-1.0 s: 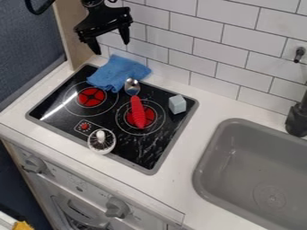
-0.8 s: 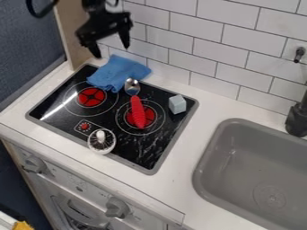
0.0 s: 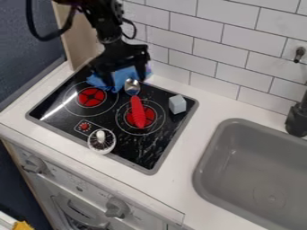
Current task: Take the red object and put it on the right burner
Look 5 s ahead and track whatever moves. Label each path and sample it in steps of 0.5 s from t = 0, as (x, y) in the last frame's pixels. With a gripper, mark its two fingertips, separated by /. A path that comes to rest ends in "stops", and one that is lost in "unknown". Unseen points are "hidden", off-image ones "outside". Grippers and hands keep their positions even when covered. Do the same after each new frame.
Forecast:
red-handled spoon: (136, 104) (136, 104) (136, 104) (136, 106) (148, 112) (164, 113) (175, 118) (185, 124) (189, 126) (178, 124) (156, 119)
robot gripper: (111, 86)/(143, 80) (118, 104)/(150, 99) (122, 114)/(146, 110) (129, 116)/(147, 113) (140, 120)/(159, 117) (156, 118)/(174, 116) (167, 124)/(185, 122) (179, 131)/(196, 129) (182, 133)/(200, 132) (172, 132)/(189, 130) (149, 126)/(167, 123)

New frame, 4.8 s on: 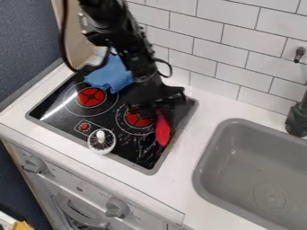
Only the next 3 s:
red-handled spoon: (161, 120) (148, 117) (136, 114) (116, 106) (109, 107) (135, 115) (145, 121)
robot gripper: (154, 127)/(172, 124) (142, 124)/(159, 121) (129, 121)/(146, 117) (110, 112)/(127, 108) (102, 113)/(118, 109) (127, 120)/(144, 117) (137, 128)/(155, 125)

